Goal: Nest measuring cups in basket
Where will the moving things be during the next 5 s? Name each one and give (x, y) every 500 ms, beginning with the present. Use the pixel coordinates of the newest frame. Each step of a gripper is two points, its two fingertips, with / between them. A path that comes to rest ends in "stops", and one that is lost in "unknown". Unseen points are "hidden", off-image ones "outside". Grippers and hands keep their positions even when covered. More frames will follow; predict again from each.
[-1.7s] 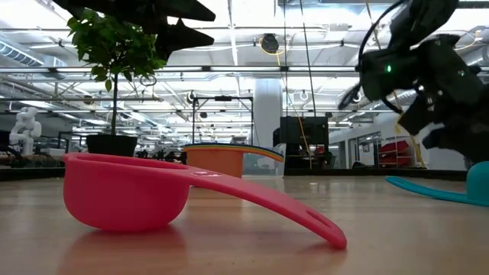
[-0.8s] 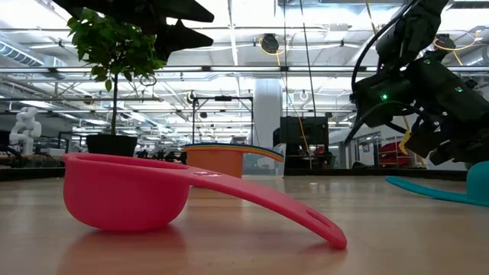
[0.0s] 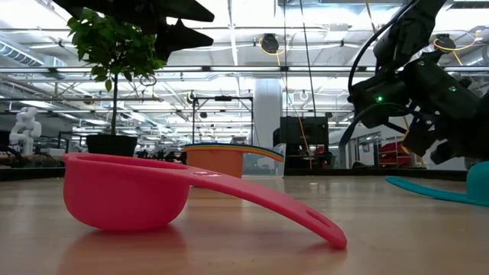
yellow measuring cup: hidden (455, 157) (389, 124) (300, 59) (267, 23) (264, 12) (264, 4) stops
robot's left gripper: (213, 42)/(214, 21) (215, 37)/(216, 15) (217, 29)/(219, 6) (217, 24)/(218, 2) outside outside (223, 5)/outside (228, 9)/outside (229, 5)/outside outside outside
robot's right gripper: outside (487, 147)/(487, 147) (422, 88)/(422, 88) (333, 50)/(333, 50) (311, 30)/(311, 30) (308, 19)/(308, 19) (306, 12)/(306, 12) stops

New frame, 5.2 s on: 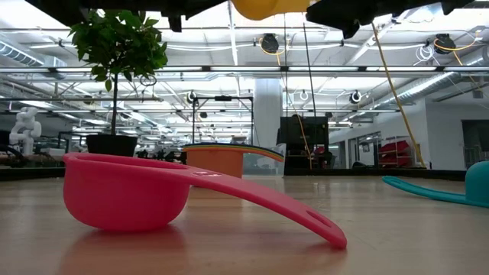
yellow measuring cup: (264, 2) (265, 2) (265, 1) (267, 1) (268, 1) (268, 1) (269, 1) (270, 2) (267, 10) (265, 26) (245, 63)
robot's right gripper: (308, 11)/(307, 16) (307, 4)/(306, 12) outside/(313, 8) outside/(313, 1) outside outside outside outside (314, 7)/(314, 7) (316, 20)/(316, 20) (298, 46)/(298, 46)

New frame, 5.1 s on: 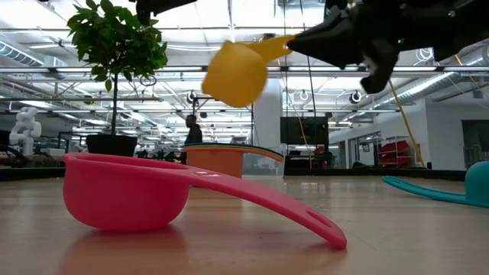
yellow measuring cup: (240, 71) (221, 91) (207, 109) (208, 118) (210, 127) (211, 131) (213, 137) (218, 149) stops
robot's right gripper: (290, 46)/(290, 46) (267, 56)/(267, 56) (257, 85)/(257, 85) (257, 95)/(257, 95) (258, 103)/(258, 101) (258, 107)/(258, 100) (259, 111)/(258, 105) (283, 95)/(280, 91) (296, 71)/(293, 69) (296, 68)/(293, 68) (313, 8)/(309, 15)

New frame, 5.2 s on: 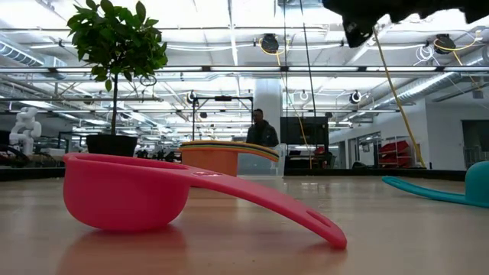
teal measuring cup: (455, 189) (455, 189) (455, 189) (455, 189) (455, 189) (455, 189) (455, 189) (455, 189) (458, 191) (463, 196) (463, 196)
robot's right gripper: outside/(321, 4) (358, 1)/(352, 15) (362, 60)/(359, 74) (386, 91)/(379, 103) (386, 130)/(368, 142) (378, 159)/(361, 168) (395, 160)/(377, 176) (397, 173)/(380, 191) (429, 187)/(411, 205) (441, 202)/(427, 214) (449, 205)/(434, 218)

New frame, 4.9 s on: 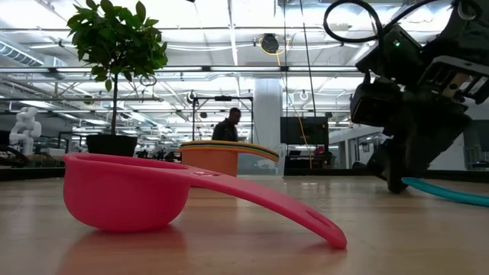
teal measuring cup: (463, 196) (465, 196) (465, 192) (442, 164) (371, 112) hidden hidden hidden hidden hidden hidden
robot's right gripper: (443, 200)/(429, 215) (452, 207)/(438, 219) (458, 215)/(457, 216) (389, 133)/(388, 133) (354, 45)/(354, 45) outside outside outside outside outside outside

